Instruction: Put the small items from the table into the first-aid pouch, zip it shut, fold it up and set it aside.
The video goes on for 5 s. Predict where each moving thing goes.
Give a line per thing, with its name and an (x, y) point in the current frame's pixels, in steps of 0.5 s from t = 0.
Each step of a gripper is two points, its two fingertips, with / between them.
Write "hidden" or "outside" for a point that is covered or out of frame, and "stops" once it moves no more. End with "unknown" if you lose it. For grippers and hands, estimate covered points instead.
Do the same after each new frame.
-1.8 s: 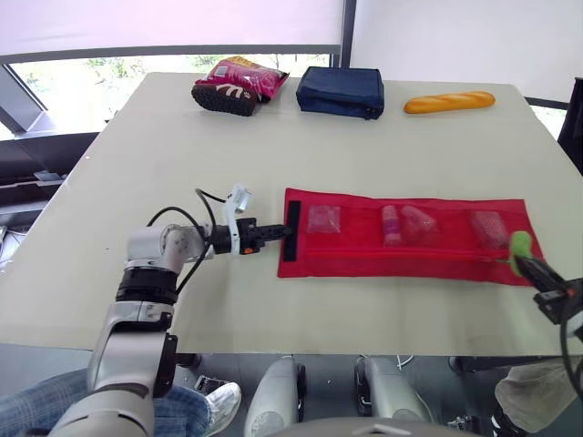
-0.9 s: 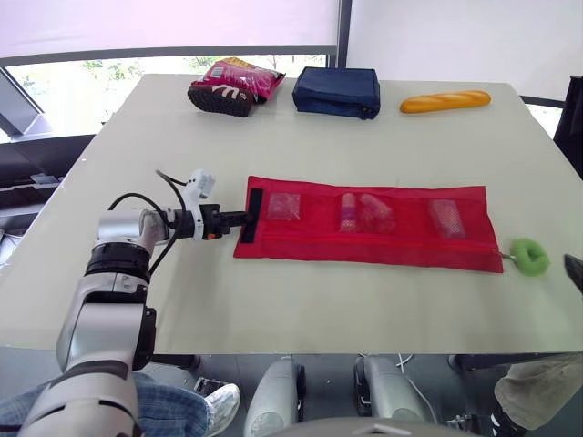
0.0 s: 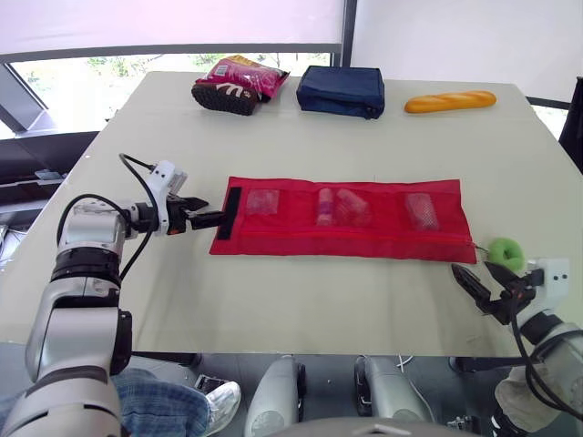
red first-aid pouch: (343, 220) (341, 220) (334, 220) (377, 225) (375, 227) (354, 228) (355, 230) (356, 230) (361, 232) (357, 231) (321, 222)
green plush zipper ring: (506, 254) (502, 251) (489, 250) (523, 253) (462, 233) (393, 224) (378, 230) (379, 230) (385, 232) (381, 234) (342, 230)
left gripper: (228, 217)/(210, 203) (284, 234)/(282, 196) (308, 245)/(316, 194) (309, 247)/(318, 193) (312, 239)/(320, 185) (313, 235)/(315, 184) (307, 237)/(300, 195) (290, 238)/(267, 223) (295, 234)/(282, 229) (283, 234)/(278, 232) (252, 210)/(248, 211)
right gripper: (452, 264)/(484, 261) (446, 253)/(476, 254) (447, 253)/(462, 253) (508, 255)/(513, 252) (447, 244)/(451, 241) (381, 258)/(391, 238) (388, 278)/(405, 235) (415, 240)/(433, 191) (407, 231)/(425, 175) (394, 229)/(413, 172) (375, 221)/(393, 171)

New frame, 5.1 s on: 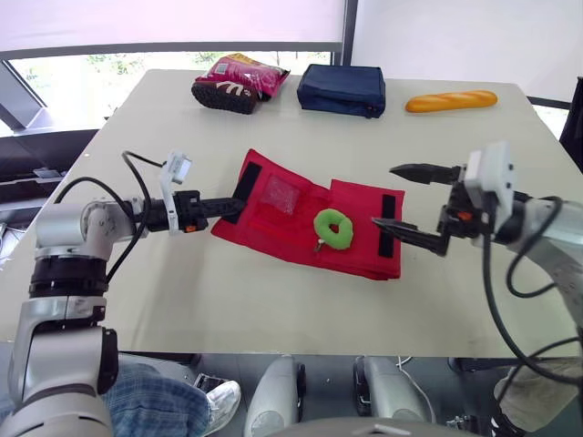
red first-aid pouch: (312, 219) (316, 217) (352, 215) (363, 221) (368, 226) (375, 224) (375, 227) (377, 228) stops
green plush zipper ring: (333, 229) (337, 234) (340, 243) hidden hidden hidden hidden hidden hidden hidden hidden
left gripper: (245, 204)/(241, 205) (257, 194)/(253, 195) (343, 195)/(339, 193) (374, 211)/(371, 210) (389, 223)/(385, 222) (416, 226)/(412, 223) (412, 234)/(407, 229) (411, 236)/(407, 224) (417, 241)/(414, 232) (414, 235)/(412, 231) (394, 208)/(392, 205)
right gripper: (371, 219)/(389, 170) (365, 228)/(367, 224) (358, 229)/(360, 226) (374, 230)/(377, 227) (470, 245)/(487, 218) (480, 279)/(512, 237) (484, 268)/(516, 225) (484, 263)/(518, 220) (484, 262)/(518, 219) (479, 259)/(513, 217) (469, 250)/(501, 210)

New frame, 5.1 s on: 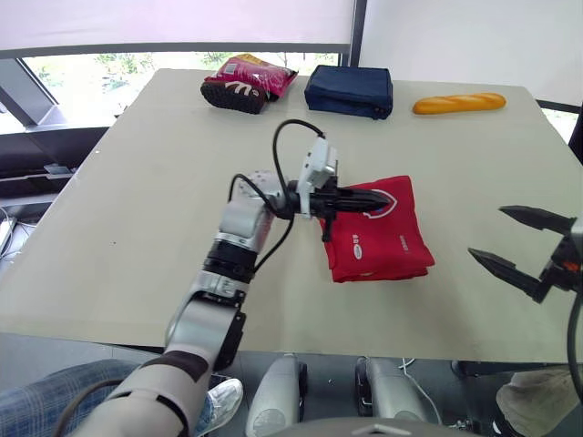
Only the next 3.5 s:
red first-aid pouch: (377, 231) (374, 230) (376, 229) (368, 231) (371, 218) (435, 162) (499, 162) (510, 161)
left gripper: (390, 203)/(388, 199) (302, 193)/(302, 189) (306, 192)/(305, 188) (304, 193)/(303, 189) (304, 193)/(302, 188) (306, 187)/(302, 170) (311, 183)/(299, 142) (293, 204)/(275, 167)
right gripper: (467, 249)/(498, 208) (395, 190)/(397, 188) (392, 204)/(394, 201) (395, 234)/(410, 220) (390, 232)/(395, 230) (442, 178)/(446, 179) (495, 174)/(499, 175) (485, 200)/(515, 198)

